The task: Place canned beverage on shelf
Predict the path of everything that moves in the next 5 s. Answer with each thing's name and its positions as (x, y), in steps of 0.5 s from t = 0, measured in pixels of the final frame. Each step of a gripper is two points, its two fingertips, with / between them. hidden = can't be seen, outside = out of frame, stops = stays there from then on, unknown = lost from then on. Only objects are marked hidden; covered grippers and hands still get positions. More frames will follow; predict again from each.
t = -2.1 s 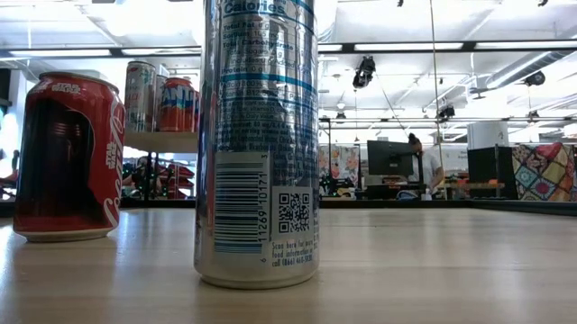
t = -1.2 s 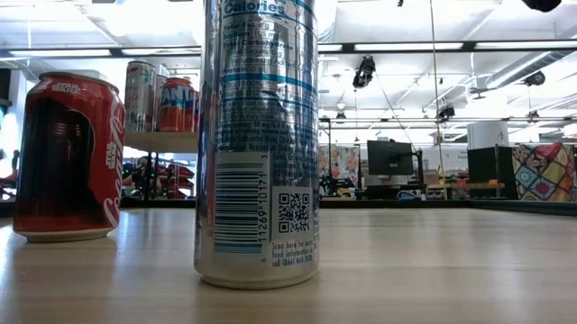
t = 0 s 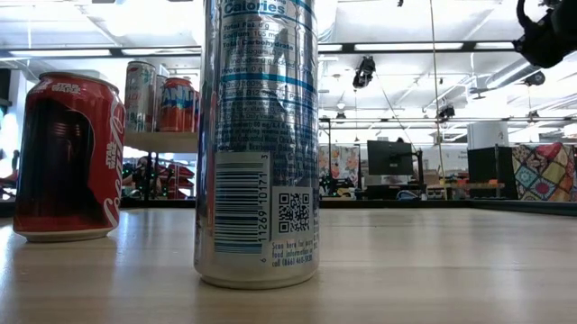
slim silver can with palm print: hidden hidden (438, 39) (379, 22) (327, 6) (315, 1) (313, 1) (310, 0) hidden hidden (213, 2)
robot's left gripper: outside outside outside outside outside (302, 21)/outside (302, 17)/outside (300, 9)/outside outside outside outside
robot's right gripper: outside outside (470, 14)/(483, 32) (392, 2)/(385, 17) outside outside outside outside outside outside outside

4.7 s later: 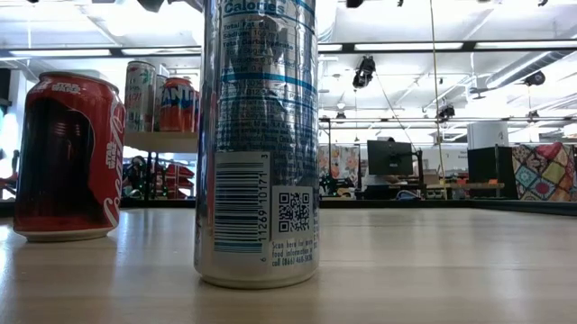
slim silver can with palm print: (215, 0) (212, 3) (212, 4) (213, 3) (221, 8) (219, 18) (201, 30) (174, 39) (162, 55) (165, 58) (167, 61)
robot's right gripper: outside outside outside outside outside outside (196, 5)/(206, 17) (165, 17)/(175, 28) (155, 37)/(165, 46) (157, 42)/(168, 51) (159, 45)/(170, 53)

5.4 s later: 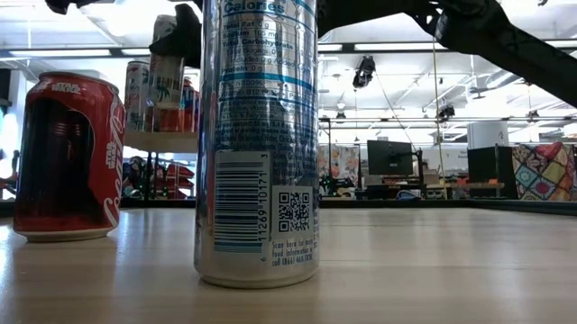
slim silver can with palm print: (167, 62) (168, 63) (161, 51) (159, 49) (157, 41) (156, 37) (157, 37) (152, 41) (138, 53) (126, 65) (126, 75)
robot's left gripper: outside outside outside outside outside (163, 6)/outside (166, 5)/outside (160, 5)/outside (134, 21)/(146, 13) (130, 41)/(146, 34) (127, 51)/(146, 47)
robot's right gripper: (159, 46)/(170, 55) (159, 47)/(170, 55) (155, 46)/(166, 53) (149, 32)/(160, 39) (147, 23)/(158, 30) (147, 19)/(158, 27) (146, 16)/(158, 24) (149, 10)/(163, 22) outside outside outside

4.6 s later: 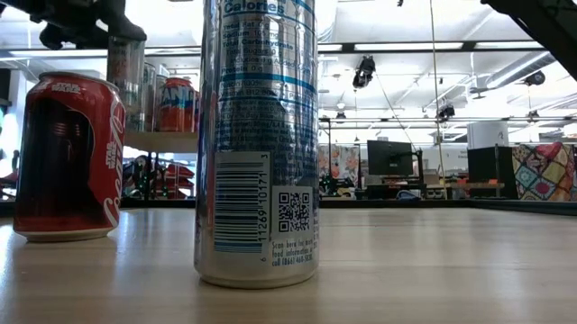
slim silver can with palm print: (125, 68) (126, 77) (126, 83) (127, 87) stops
robot's left gripper: (128, 42)/(145, 37) (127, 53)/(146, 49) (127, 60)/(147, 57) (126, 62)/(148, 60) (126, 65)/(148, 63) (124, 66)/(146, 64) (123, 67)/(145, 65) (119, 66)/(147, 63) (119, 57)/(147, 55) (120, 42)/(147, 38) (153, 19)/(168, 7)

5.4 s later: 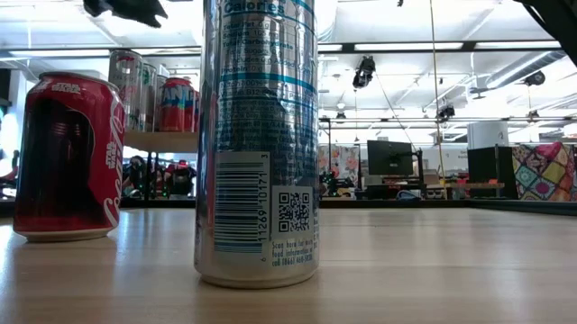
robot's left gripper: (162, 26)/(168, 20) (123, 43)/(124, 43) (111, 27)/(111, 27) (107, 44)/(107, 44) (98, 64)/(98, 64) (105, 59)/(105, 59) (108, 56)/(108, 56) (111, 53)/(111, 53) (109, 50)/(109, 50) (116, 50)/(116, 50) (110, 47)/(110, 47)
robot's right gripper: outside outside outside (232, 11)/(232, 11) (216, 3)/(216, 3) (196, 23)/(196, 23) (183, 23)/(183, 23) (185, 32)/(185, 32) stops

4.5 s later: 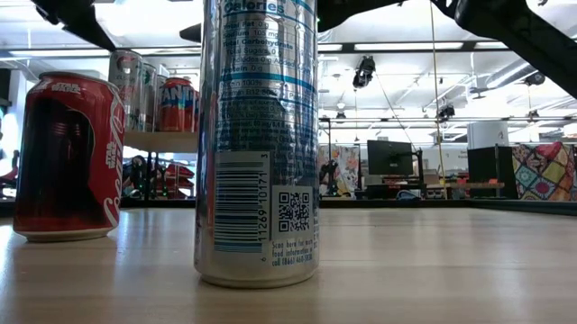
robot's left gripper: (116, 50)/(116, 50) (110, 47)/(110, 47) (115, 46)/(115, 46) (116, 46)/(116, 46) (117, 47)/(117, 47) (116, 47)/(116, 47) (116, 53)/(116, 53) (113, 51)/(113, 51) (129, 29)/(129, 29) (147, 25)/(147, 25) (169, 21)/(169, 21)
robot's right gripper: (185, 32)/(185, 32) (185, 34)/(185, 34) (185, 34)/(185, 34) (185, 35)/(185, 35) (185, 35)/(185, 35) (185, 35)/(185, 35) (185, 35)/(185, 35) (185, 35)/(185, 35) (189, 31)/(189, 31) (212, 26)/(212, 26) (242, 23)/(242, 23)

